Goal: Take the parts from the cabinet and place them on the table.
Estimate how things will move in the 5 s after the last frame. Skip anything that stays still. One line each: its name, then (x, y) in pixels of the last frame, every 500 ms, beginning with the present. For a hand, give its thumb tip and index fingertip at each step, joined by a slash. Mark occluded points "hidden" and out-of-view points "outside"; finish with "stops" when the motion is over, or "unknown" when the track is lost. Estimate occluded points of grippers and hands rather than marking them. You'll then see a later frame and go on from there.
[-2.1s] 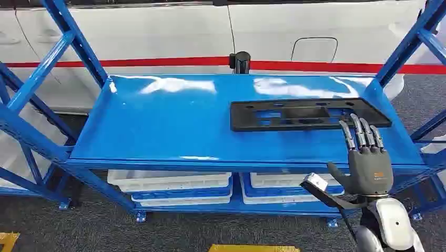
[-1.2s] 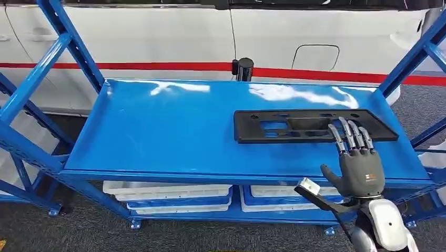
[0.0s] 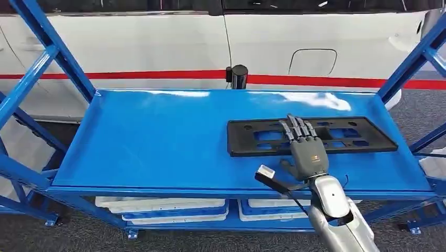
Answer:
black license plate holder: (309, 136) (313, 138) (314, 137) (318, 138) (321, 140) (321, 140) (315, 142) (288, 150) (283, 152) (280, 155) (277, 161)
right robot hand: (282, 162)/(281, 121) (291, 148)/(293, 115) (300, 145)/(304, 125) (306, 147)/(309, 135) (307, 147)/(309, 136) (307, 147)/(309, 136) (305, 152)/(305, 140) (294, 175)/(289, 156) (292, 180)/(287, 161) (291, 184)/(285, 165) (293, 189)/(285, 170)

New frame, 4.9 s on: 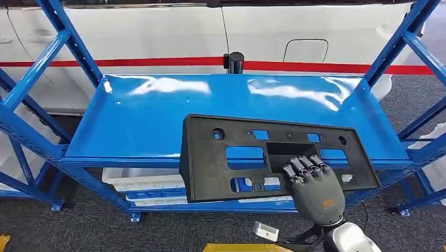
black license plate holder: (277, 158) (275, 175) (279, 171) (274, 169) (270, 169) (266, 171) (282, 172) (288, 185) (293, 188) (297, 188) (300, 187)
right robot hand: (292, 187)/(285, 168) (295, 196)/(287, 177) (305, 194)/(298, 172) (305, 192)/(297, 171) (303, 193)/(295, 173) (299, 191)/(291, 171) (312, 202)/(305, 181) (319, 207)/(312, 186) (323, 210)/(316, 188) (327, 211)/(320, 189) (330, 211)/(323, 189)

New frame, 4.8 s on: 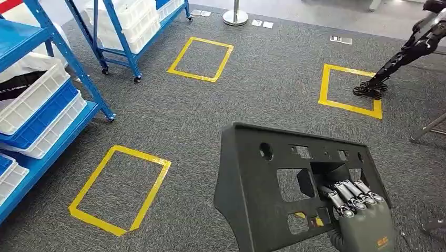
black license plate holder: (300, 188) (300, 187) (302, 191) (298, 207) (311, 204) (322, 199) (324, 184) (325, 169) (327, 160) stops
right robot hand: (330, 212)/(323, 190) (330, 210)/(323, 188) (332, 212)/(325, 191) (328, 224)/(321, 203) (345, 225)/(338, 204) (359, 224)/(352, 202) (360, 213)/(353, 191) (361, 203)/(355, 179) (362, 196)/(356, 172) stops

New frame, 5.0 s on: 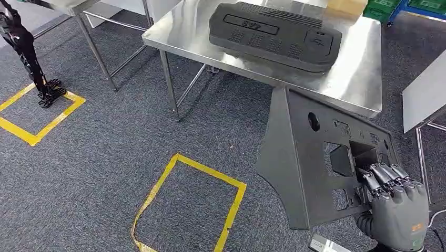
black license plate holder: (328, 157) (328, 152) (327, 148) (327, 147) (326, 145) (326, 145) (326, 146) (325, 142) (324, 144) (321, 142) (351, 70)
right robot hand: (363, 194)/(358, 171) (362, 191)/(357, 167) (361, 188)/(356, 165) (360, 186)/(355, 163) (359, 185)/(354, 161) (358, 184)/(353, 160) (358, 183)/(352, 160) (357, 181)/(352, 158) (356, 182)/(350, 159) (353, 180)/(348, 157) (346, 90)/(341, 72)

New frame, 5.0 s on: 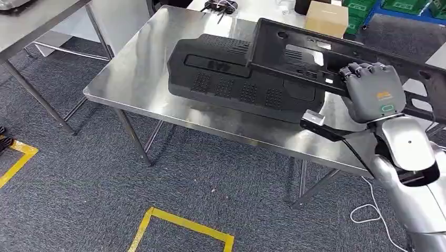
black license plate holder: (351, 70) (312, 57) (294, 56) (268, 57) (250, 63) (249, 76) (254, 100) (250, 110) (254, 110) (245, 108) (236, 106)
right robot hand: (346, 90)/(341, 72) (306, 74)/(301, 56) (289, 74)/(284, 57) (266, 74)/(261, 58) (250, 78)/(246, 63) (248, 88)/(244, 74) (247, 109)/(244, 95) (241, 118)/(242, 102) (224, 131)/(228, 100) (212, 129)/(217, 95) (199, 127)/(206, 91)

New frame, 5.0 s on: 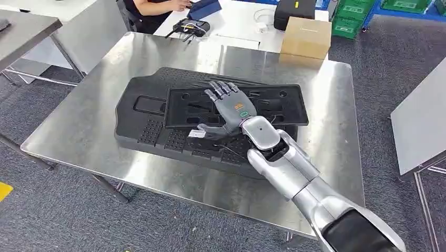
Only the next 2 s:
black license plate holder: (236, 106) (251, 92) (275, 90) (301, 91) (328, 92)
right robot hand: (199, 127)/(206, 91) (198, 134)/(202, 94) (201, 159)/(202, 118) (206, 188)/(202, 147) (211, 216)/(202, 177)

